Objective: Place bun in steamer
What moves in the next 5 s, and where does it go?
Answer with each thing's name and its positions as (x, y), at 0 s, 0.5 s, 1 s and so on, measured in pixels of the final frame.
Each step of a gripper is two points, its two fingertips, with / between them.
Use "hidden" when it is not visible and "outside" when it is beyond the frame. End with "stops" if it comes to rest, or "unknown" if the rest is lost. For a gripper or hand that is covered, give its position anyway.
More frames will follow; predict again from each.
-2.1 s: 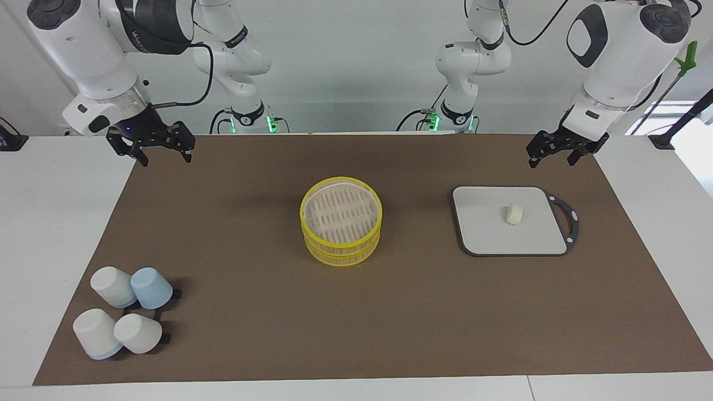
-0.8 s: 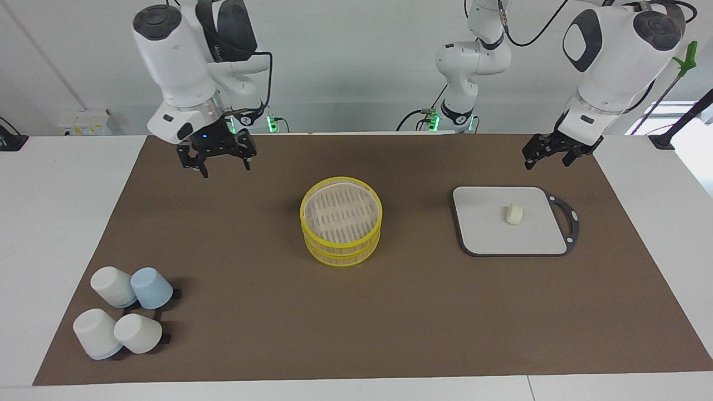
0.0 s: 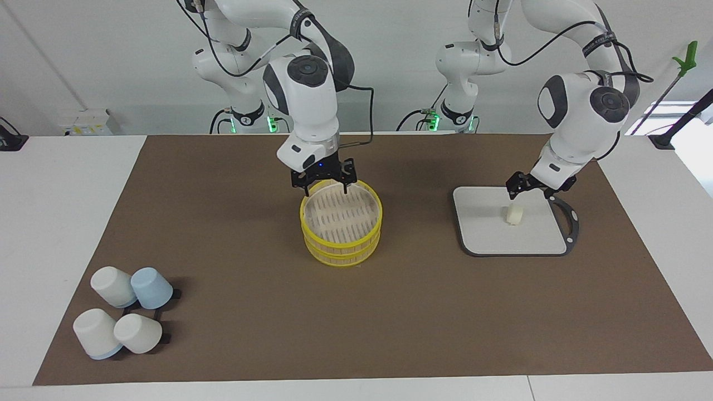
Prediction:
yellow-rimmed bamboo steamer lid: (341, 215) (341, 215) (341, 215) (341, 215) (340, 215) (313, 219) (225, 240) (187, 247) (183, 246) (184, 245) (195, 242)
small white bun: (514, 214) (514, 214) (514, 214) (514, 214) (514, 214) (517, 217) (486, 215) (401, 213) (351, 216) (345, 221) (345, 220)
robot's left gripper: (513, 198)/(545, 197) (512, 206)/(542, 207) (504, 209)/(533, 211) (500, 213)/(529, 214) (503, 215)/(522, 216) (509, 215)/(520, 216) (482, 216)/(493, 213) (384, 204)/(395, 198) (336, 220)/(347, 214) (337, 224)/(349, 218) (330, 227)/(355, 212)
robot's right gripper: (309, 195)/(344, 193) (351, 197)/(383, 198) (361, 205)/(390, 206) (365, 213)/(391, 214) (378, 215)/(381, 215) (362, 216)/(365, 217) (268, 230)/(272, 230) (228, 236)/(232, 236) stops

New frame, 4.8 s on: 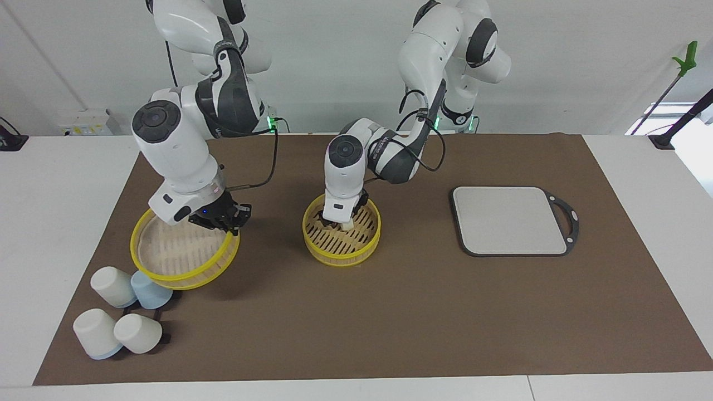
yellow-rimmed bamboo steamer lid: (185, 244) (211, 239) (283, 223) (335, 219) (338, 221) (341, 217) stops
robot's left gripper: (332, 225)/(352, 214) (348, 232)/(373, 215) (444, 208)/(469, 191) (520, 162)/(552, 153) (530, 147)/(563, 143) (529, 152)/(563, 148) (527, 153)/(561, 150) (528, 156)/(562, 153) (530, 160)/(565, 157) stops
robot's right gripper: (231, 233)/(235, 233) (239, 235)/(243, 235) (335, 214)/(339, 215) (379, 227)/(382, 227) (376, 227)/(380, 228) (379, 223)/(382, 224) (380, 222)/(383, 222) (379, 221)/(383, 222) (379, 220)/(382, 221) (374, 219)/(384, 220) (349, 212)/(382, 217)

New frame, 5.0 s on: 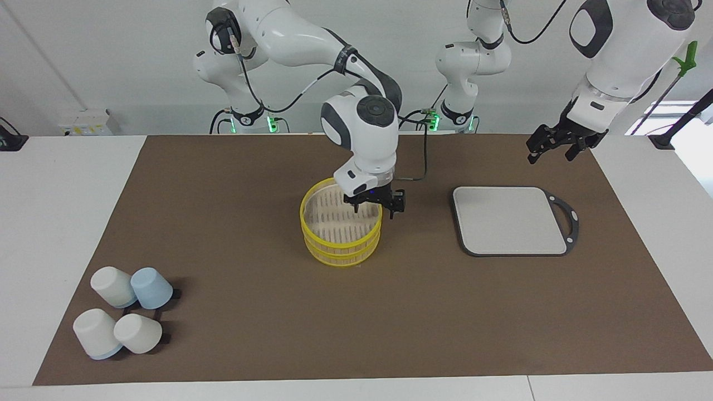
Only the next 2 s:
robot's right gripper: (355, 212)/(387, 217) (231, 207)/(272, 204) (145, 187)/(187, 184) (143, 179)/(184, 176) (139, 178)/(179, 177)

